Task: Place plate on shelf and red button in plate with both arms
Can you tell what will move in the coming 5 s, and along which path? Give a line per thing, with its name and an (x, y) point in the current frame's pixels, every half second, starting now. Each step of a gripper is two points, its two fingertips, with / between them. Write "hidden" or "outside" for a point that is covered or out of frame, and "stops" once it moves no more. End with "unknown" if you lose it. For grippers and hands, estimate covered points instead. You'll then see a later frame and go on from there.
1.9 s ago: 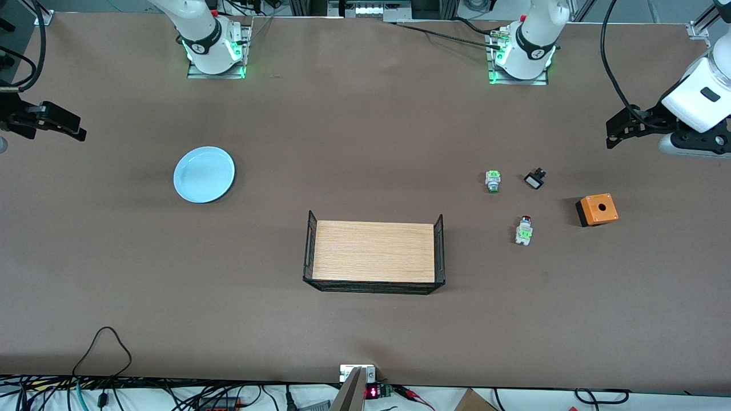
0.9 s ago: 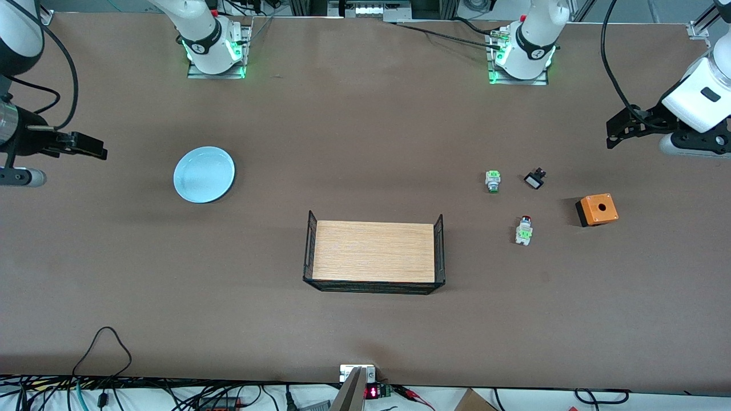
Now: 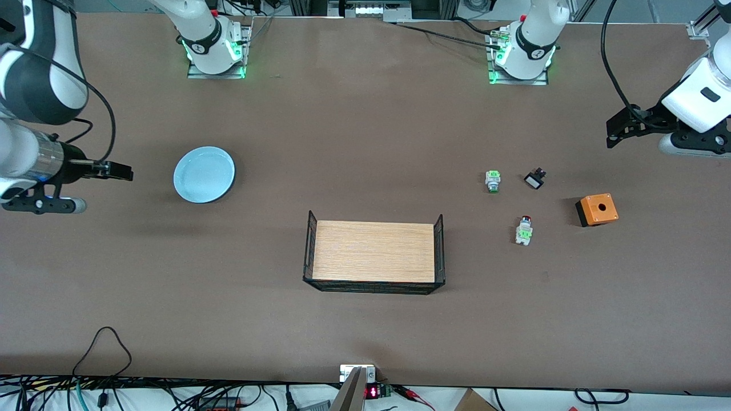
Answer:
robot's right gripper: (91, 174)/(130, 177) (113, 167)/(147, 171) (135, 164)/(165, 169) (145, 164)/(174, 168) (152, 165)/(180, 169) (157, 166)/(185, 169) (161, 166)/(186, 169) (177, 168)/(183, 169) (188, 172)/(189, 172) (181, 174)/(182, 174) (172, 169)/(172, 170)

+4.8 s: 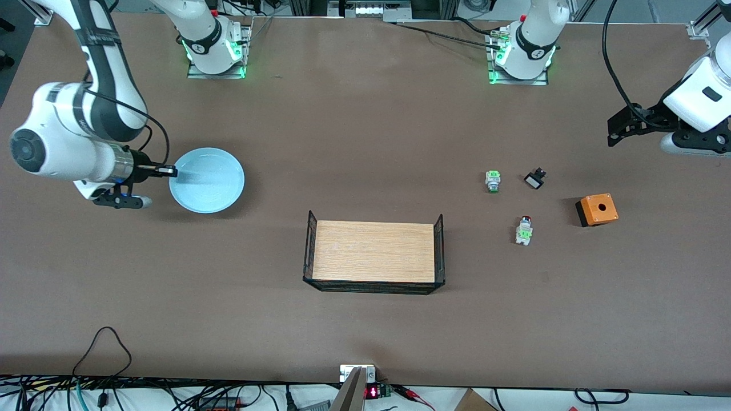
light blue plate: (207, 180) (218, 176) (243, 177) (274, 180) (303, 188) (324, 203) (346, 214) (359, 226) (361, 231) (364, 236) (367, 240)
robot's right gripper: (173, 173)/(174, 173) (180, 164)/(181, 164) (203, 158)/(204, 158) (241, 153)/(241, 153) (282, 156)/(282, 156) (306, 171)/(306, 172) (327, 177)/(328, 178) (341, 192)/(341, 193) (347, 195)/(347, 195) (349, 203)/(350, 204) (348, 210)/(349, 211)

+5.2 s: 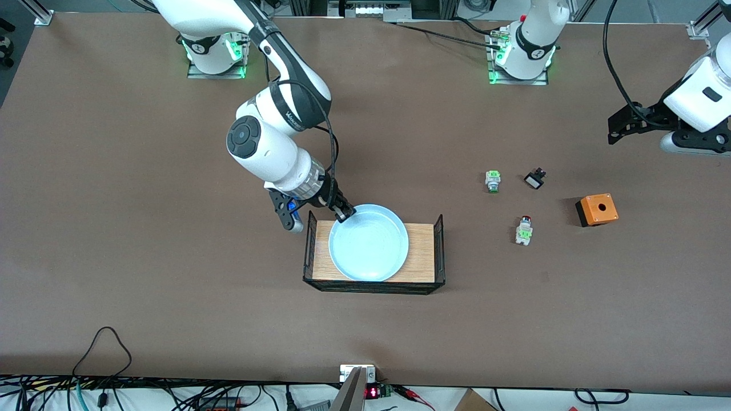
robot's left gripper: (611, 140)/(660, 144) (612, 140)/(661, 144) (612, 140)/(661, 144) (612, 131)/(660, 134) (602, 139)/(646, 143) (561, 178)/(599, 182) (539, 218)/(573, 222) (512, 233)/(542, 238) (511, 235)/(540, 242) (513, 235)/(536, 240) (517, 227)/(530, 230)
robot's right gripper: (351, 212)/(351, 212) (350, 213)/(353, 219) (337, 195)/(354, 220) (290, 166)/(313, 191) (204, 147)/(237, 167) (105, 164)/(144, 176) (37, 159)/(84, 164) (27, 148)/(74, 154) (30, 149)/(77, 154) (31, 142)/(78, 146) (33, 140)/(81, 143)

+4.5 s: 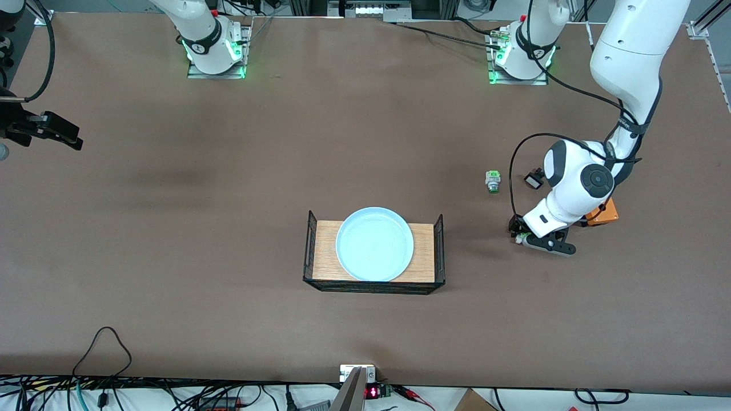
red button with white-green body: (523, 229) (524, 221) hidden hidden hidden hidden (378, 245) stops
robot's left gripper: (513, 235)/(536, 240) (517, 226)/(530, 229) (506, 215)/(519, 221) (480, 209)/(494, 219) (414, 200)/(428, 212) (371, 235)/(383, 245) (366, 239)/(378, 249) (366, 238)/(388, 256) (382, 215)/(414, 237) (483, 177)/(524, 195) (572, 183)/(617, 192)

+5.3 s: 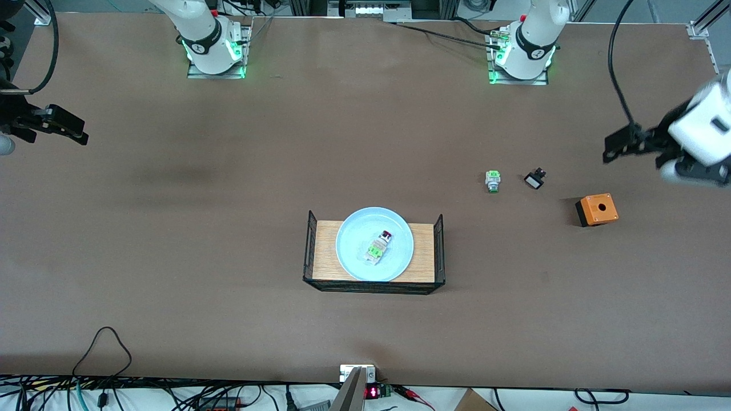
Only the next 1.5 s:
robot's left gripper: (606, 158)/(655, 163) (601, 130)/(649, 134) (592, 130)/(640, 135) (589, 131)/(637, 137)

